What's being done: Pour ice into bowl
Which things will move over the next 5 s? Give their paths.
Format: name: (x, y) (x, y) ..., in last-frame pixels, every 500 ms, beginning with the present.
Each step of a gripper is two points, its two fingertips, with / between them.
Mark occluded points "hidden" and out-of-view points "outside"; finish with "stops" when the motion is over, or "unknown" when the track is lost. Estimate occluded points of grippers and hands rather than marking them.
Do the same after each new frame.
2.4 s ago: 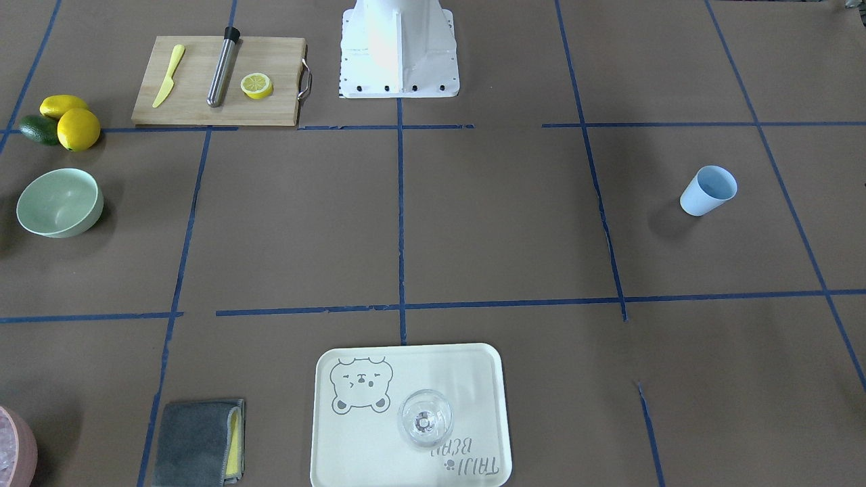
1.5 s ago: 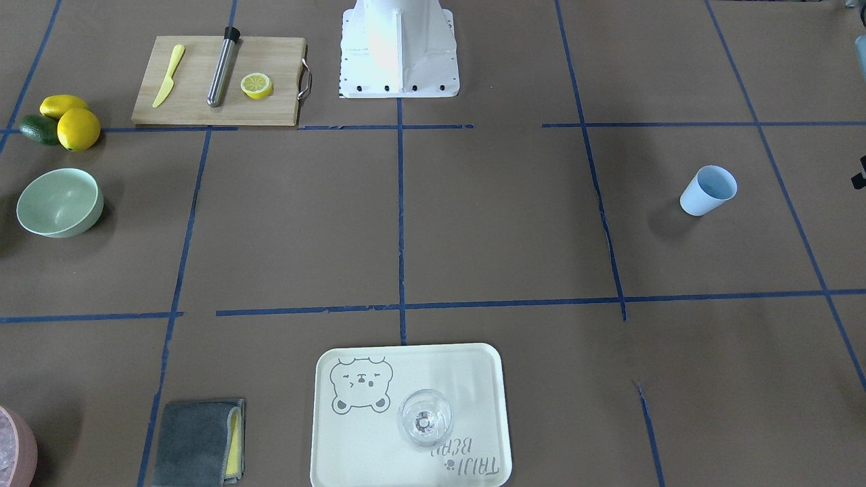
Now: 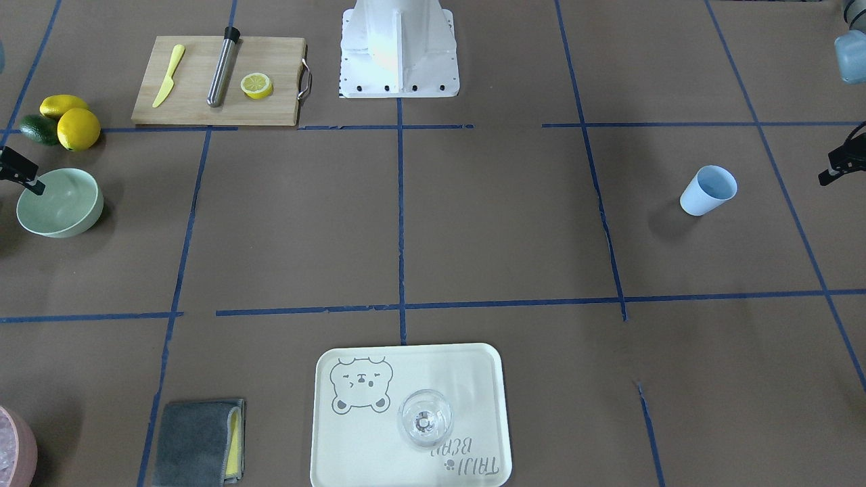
green bowl: (60, 203) (60, 203) (76, 200) (129, 192) (242, 176) (370, 160) (431, 162) (443, 168) (456, 175) stops
robot's left gripper: outside/(823, 181) outside/(821, 179) outside/(822, 179) outside/(820, 177) (865, 190)/(818, 179) (839, 206)/(791, 186) (815, 214)/(768, 188) (819, 216)/(770, 189) (818, 214)/(770, 187) (794, 211)/(748, 190) (760, 186)/(715, 174)
robot's right gripper: (41, 192)/outside (58, 199)/(13, 202) (55, 212)/(43, 213) (87, 200)/(84, 200) (228, 184)/(226, 185) (354, 159)/(352, 159) (405, 163)/(403, 162) (427, 174)/(424, 173) (438, 175)/(430, 174) (448, 171)/(410, 168) (395, 181)/(352, 176)

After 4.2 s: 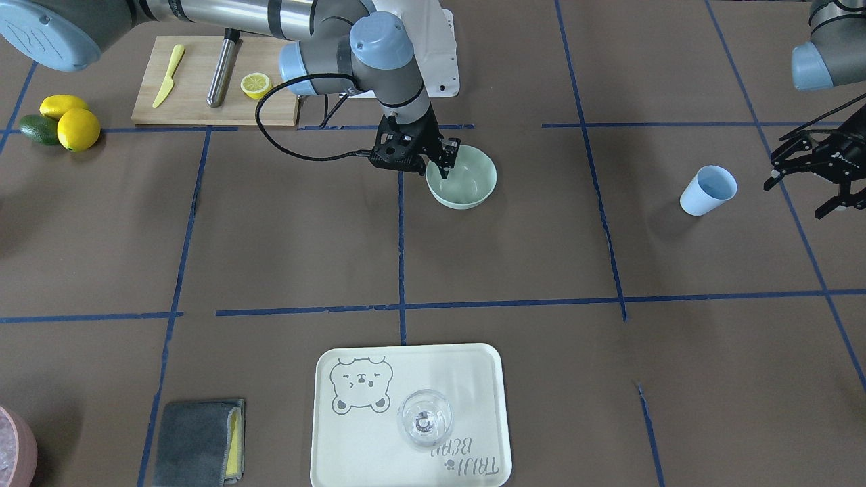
light blue cup: (708, 191) (708, 191) (708, 191) (708, 191) (708, 191) (708, 191) (707, 191) (706, 192) (705, 192) (705, 192) (689, 185)
robot's left gripper: (815, 214)/(766, 189) (770, 205)/(726, 188) (774, 173)/(728, 163) (760, 169)/(715, 163) (747, 167)/(701, 164) (735, 169)/(691, 169) (727, 182)/(683, 183) (715, 190)/(672, 192) (724, 195)/(681, 198) (721, 202)/(679, 205) (719, 210)/(688, 213)
robot's right gripper: (446, 174)/(425, 172) (427, 174)/(384, 169) (389, 183)/(346, 180) stops

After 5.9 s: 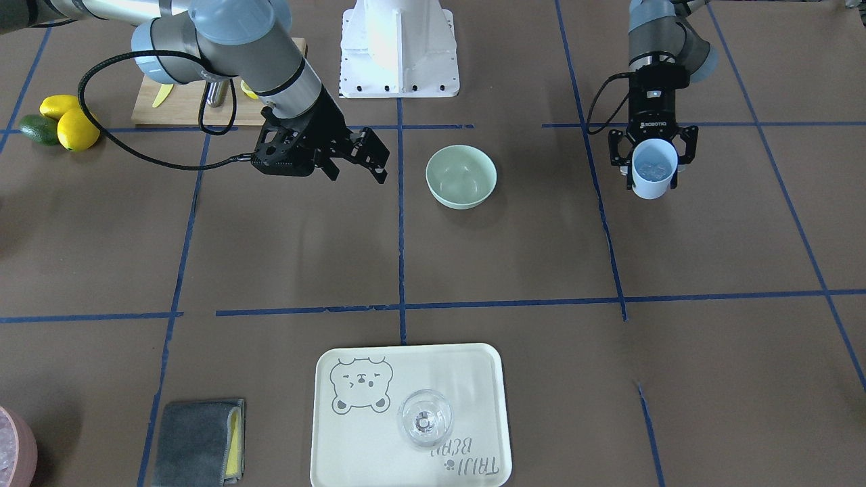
light blue cup: (654, 168) (565, 151) (528, 153) (505, 157) (506, 157) (507, 157) (506, 157) (503, 157) (512, 160) (536, 165) (559, 171)
robot's left gripper: (672, 189)/(632, 190) (581, 172)/(546, 170) (548, 176)/(517, 175) (519, 175)/(494, 177) (513, 173)/(501, 178) (512, 173)/(509, 178) (508, 169)/(512, 173) (498, 168)/(507, 173) (502, 169)/(514, 174) (522, 172)/(519, 176) (573, 188)/(542, 189)
robot's right gripper: (383, 180)/(339, 177) (376, 180)/(333, 177) (376, 178)/(333, 175) (376, 179)/(332, 176) (376, 179)/(332, 176) (375, 179)/(332, 176) (372, 181)/(329, 176) (362, 185)/(320, 178) stops

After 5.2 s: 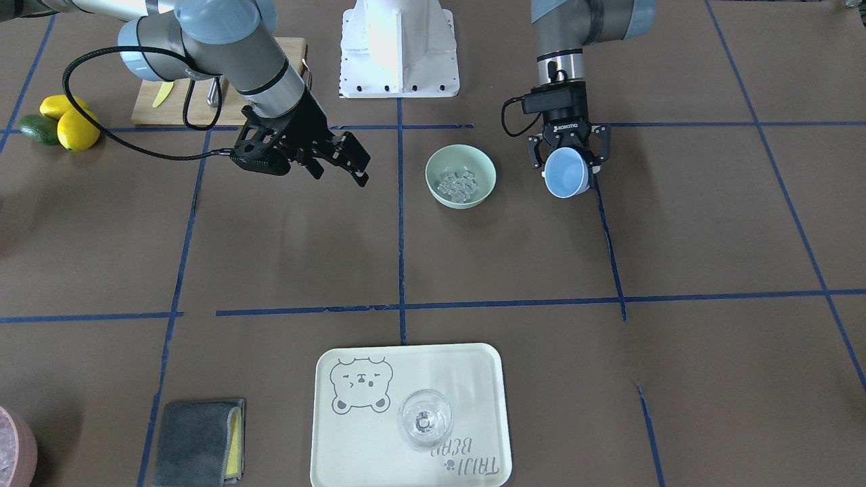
light blue cup: (567, 173) (609, 168) (647, 174) (684, 181) (718, 188) (713, 193) stops
robot's left gripper: (590, 189)/(556, 192) (627, 184)/(591, 190) (661, 186)/(626, 195) (699, 195)/(669, 200) (728, 205)/(701, 209) (720, 212)/(691, 217) (721, 213)/(692, 218) (723, 213)/(693, 218) (728, 204)/(685, 210) (730, 195)/(685, 199) (718, 181)/(672, 180)
robot's right gripper: (364, 183)/(323, 176) (365, 182)/(324, 176) (368, 180)/(326, 175) (369, 177)/(327, 172) (375, 172)/(333, 167) stops

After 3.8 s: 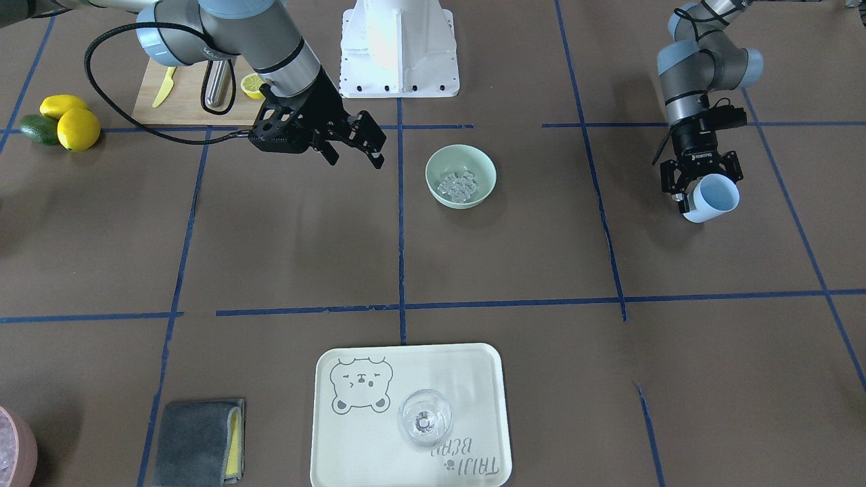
green bowl: (461, 177) (461, 177) (461, 177) (461, 177) (461, 177) (461, 177) (461, 177) (461, 177) (459, 173) (418, 174) (299, 185)
ice cubes: (457, 185) (457, 185) (457, 185) (457, 185) (457, 185) (457, 185) (457, 185) (457, 185) (459, 182) (423, 183) (309, 192)
robot's left gripper: (728, 208)/(689, 214) (733, 200)/(688, 205) (721, 187)/(675, 188) (718, 174)/(672, 170) (731, 162)/(685, 153) (772, 152)/(725, 139) (814, 142)/(764, 125) (840, 139)/(788, 123) (844, 138)/(791, 124) (847, 138)/(794, 123) (854, 136)/(801, 123)
robot's right gripper: (380, 165)/(338, 162) (380, 167)/(338, 164) (380, 167)/(338, 163) (379, 167)/(337, 164) (379, 167)/(338, 163) (395, 157)/(353, 155) (431, 163)/(389, 161) (449, 182)/(407, 177) (438, 180)/(420, 178) (411, 163)/(409, 163) (285, 184)/(283, 184)

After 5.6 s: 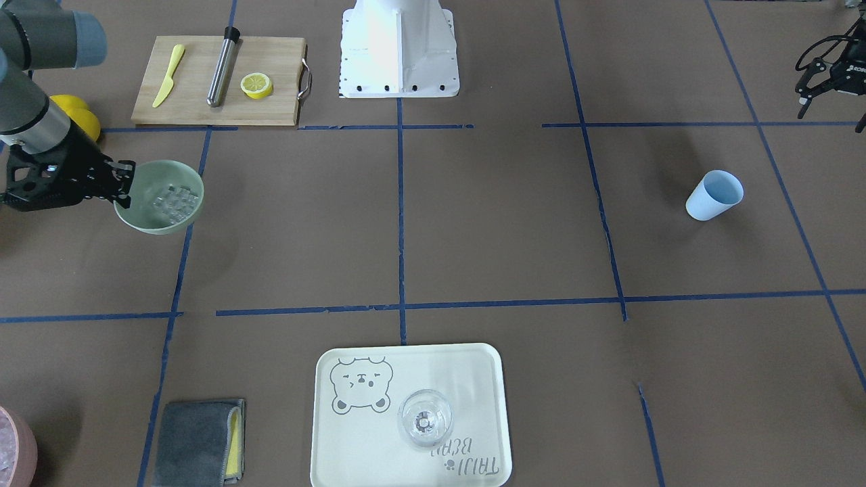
green bowl: (158, 198) (138, 202) (118, 206) (113, 208) stops
ice cubes: (175, 203) (155, 207) (136, 211) (129, 213) stops
robot's left gripper: (856, 131)/(803, 118) (855, 132)/(802, 119) (855, 132)/(802, 118) (856, 131)/(803, 119) (854, 132)/(801, 119) outside/(822, 122) outside/(845, 130) outside/(859, 117) outside outside outside
robot's right gripper: (130, 205)/(128, 205) (88, 201)/(86, 201) (86, 212)/(84, 212) (93, 212)/(83, 213) (80, 195)/(36, 201) outside outside outside stops

